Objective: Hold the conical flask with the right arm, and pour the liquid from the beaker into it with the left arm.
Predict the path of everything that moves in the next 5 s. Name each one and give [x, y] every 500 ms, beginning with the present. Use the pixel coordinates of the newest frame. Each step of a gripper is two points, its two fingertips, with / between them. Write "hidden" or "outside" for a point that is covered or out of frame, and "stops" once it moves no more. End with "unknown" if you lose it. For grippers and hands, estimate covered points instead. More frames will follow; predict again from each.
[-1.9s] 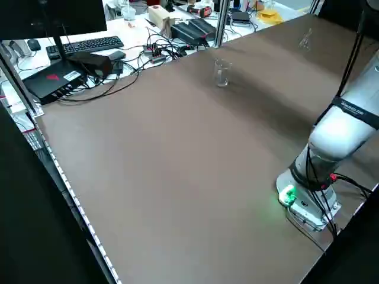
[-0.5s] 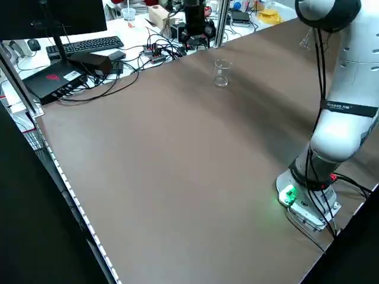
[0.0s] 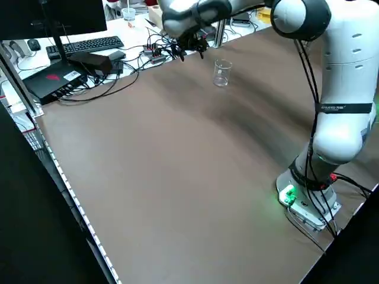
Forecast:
left gripper: [182, 61]/[203, 59] [190, 61]/[209, 63] [199, 62]/[215, 67] [204, 62]/[220, 69] [209, 63]/[225, 71] [214, 63]/[229, 72] [216, 65]/[231, 74] [217, 66]/[232, 76] stops
right gripper: outside outside outside outside outside [317, 8]/[331, 10] [313, 16]/[327, 20] [310, 24]/[322, 29] [309, 27]/[319, 31] [308, 29]/[316, 34] [307, 31]/[313, 35]

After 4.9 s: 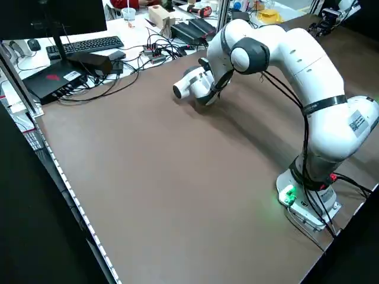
clear glass beaker: hidden hidden hidden hidden hidden hidden hidden [242, 47] [245, 47] [248, 47] [251, 46]
clear conical flask: hidden hidden hidden hidden hidden [273, 53] [268, 56] [263, 59] stops
left gripper: [217, 69]/[230, 76] [218, 68]/[230, 76] [218, 68]/[230, 76] [222, 56]/[234, 64] [227, 45]/[240, 53] [234, 39]/[246, 47] [236, 41]/[247, 49] [239, 41]/[248, 50] [241, 41]/[251, 49] [244, 40]/[254, 48] [247, 40]/[257, 48]
right gripper: [307, 31]/[313, 35] [307, 31]/[312, 34] [307, 30]/[312, 33] [298, 28]/[303, 31] [286, 31]/[290, 34] [273, 40]/[277, 43] [267, 44]/[272, 47] [263, 47]/[268, 50] stops

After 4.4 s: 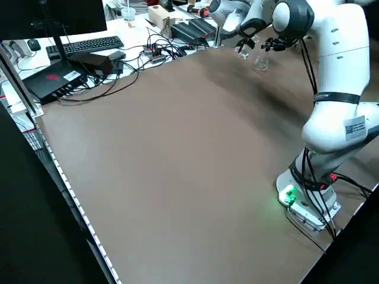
clear glass beaker: [247, 47] [250, 46] [254, 46] [257, 46] [256, 47] stops
left gripper: [243, 40]/[253, 48] [247, 40]/[256, 48] [250, 39]/[260, 48] [254, 39]/[263, 48] [253, 40]/[263, 49] stops

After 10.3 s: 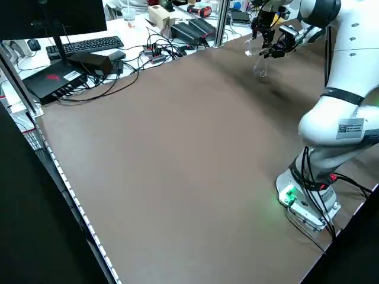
clear glass beaker: [257, 46] [257, 46] [257, 46] [256, 46] [255, 46] [255, 40] [255, 35] [249, 39] [237, 51] [226, 62] [220, 68]
clear conical flask: [261, 66] [261, 66] [261, 66] [261, 66] [261, 66] [260, 60] [260, 53] [270, 47] [285, 42] [301, 37] [310, 38]
left gripper: [254, 38]/[266, 47] [254, 38]/[267, 47] [254, 38]/[267, 47] [253, 38]/[266, 47] [251, 38]/[264, 47] [251, 32]/[263, 40] [251, 27]/[262, 34] [244, 32]/[255, 39] [233, 45]/[244, 52] [221, 57]/[234, 64] [214, 64]/[227, 72]
right gripper: [260, 54]/[265, 57] [260, 54]/[265, 58] [260, 54]/[265, 58] [260, 54]/[265, 58] [259, 54]/[265, 58] [260, 47]/[264, 51] [260, 41]/[264, 45] [270, 35]/[274, 39] [286, 31]/[290, 34] [302, 26]/[306, 29] [312, 28]/[316, 31]

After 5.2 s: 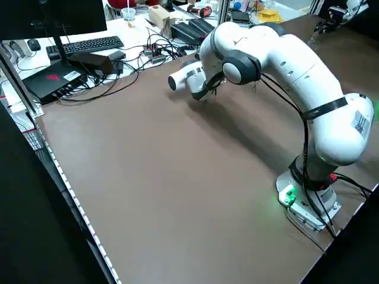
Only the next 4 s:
left gripper: [213, 66]/[226, 73] [204, 63]/[219, 70] [196, 60]/[212, 67] [188, 55]/[205, 57] [186, 47]/[204, 46] [200, 34]/[219, 33] [214, 21]/[234, 20] [221, 14]/[241, 12] [220, 14]/[239, 12]

